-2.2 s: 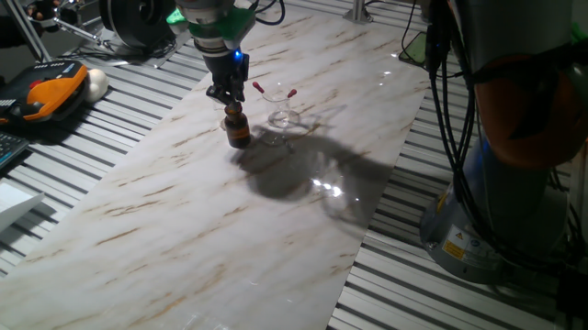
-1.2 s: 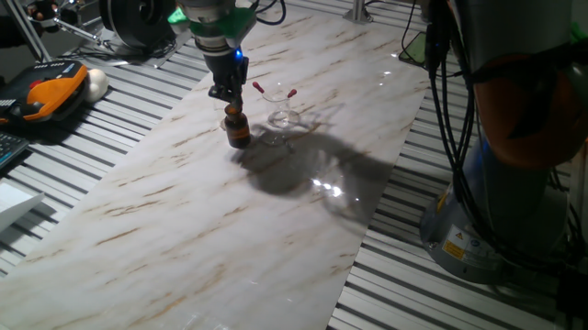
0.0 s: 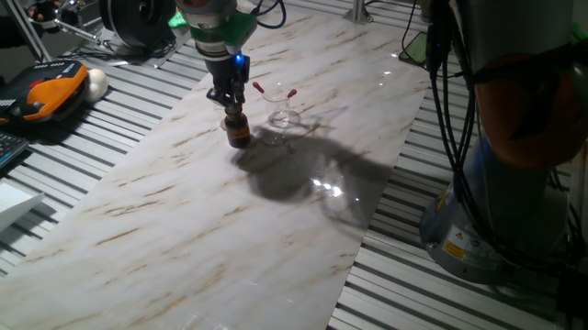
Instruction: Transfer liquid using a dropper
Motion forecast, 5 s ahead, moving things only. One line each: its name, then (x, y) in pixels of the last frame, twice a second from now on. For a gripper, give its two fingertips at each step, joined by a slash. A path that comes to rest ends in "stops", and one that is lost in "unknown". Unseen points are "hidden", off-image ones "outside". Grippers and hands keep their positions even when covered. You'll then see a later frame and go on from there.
glass dropper with red bulb: (236, 119) (236, 119) (236, 121) (236, 118) (235, 111) (236, 102) (237, 93) (236, 85) (234, 81) (227, 87) (227, 95)
gripper: (233, 109)/(240, 101) (233, 110)/(239, 102) (235, 109)/(238, 105) (235, 106)/(237, 103) (233, 96)/(235, 93) (234, 88)/(236, 86) (237, 79)/(239, 76) (237, 68)/(239, 65) (232, 63)/(235, 60) (225, 71)/(227, 69) (224, 80)/(226, 78)

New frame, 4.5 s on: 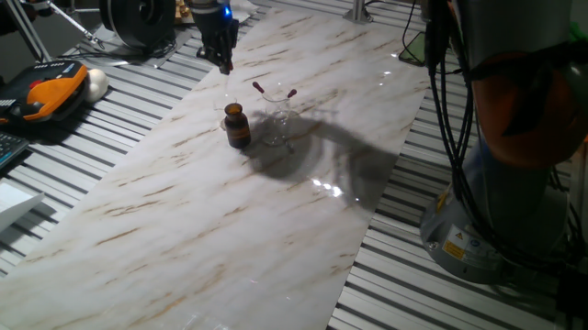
glass dropper with red bulb: (227, 87) (227, 95) (228, 101) (229, 105) (229, 106) stops
gripper: (225, 71)/(227, 69) (224, 80)/(226, 78) (226, 88)/(227, 85) (227, 90)/(229, 88) (229, 92)/(230, 89) (229, 93)/(231, 90) stops

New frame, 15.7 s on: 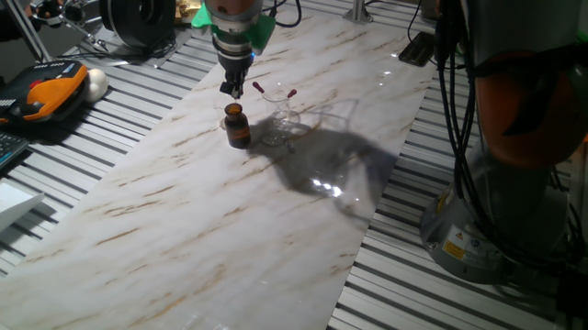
gripper: (236, 95)/(237, 92) (235, 94)/(236, 91) (235, 92)/(236, 89) (235, 90)/(235, 89) (235, 90)/(235, 89) (235, 90)/(235, 88) (234, 90)/(236, 87) (234, 90)/(236, 87) (233, 92)/(236, 87) (232, 92)/(237, 83) (230, 83)/(236, 75)

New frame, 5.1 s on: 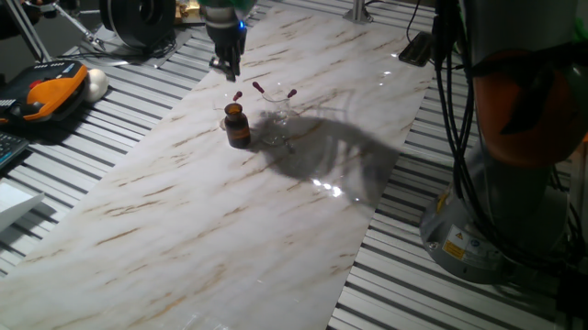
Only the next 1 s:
gripper: (231, 80)/(235, 73) (237, 65)/(237, 65) (241, 73)/(241, 73)

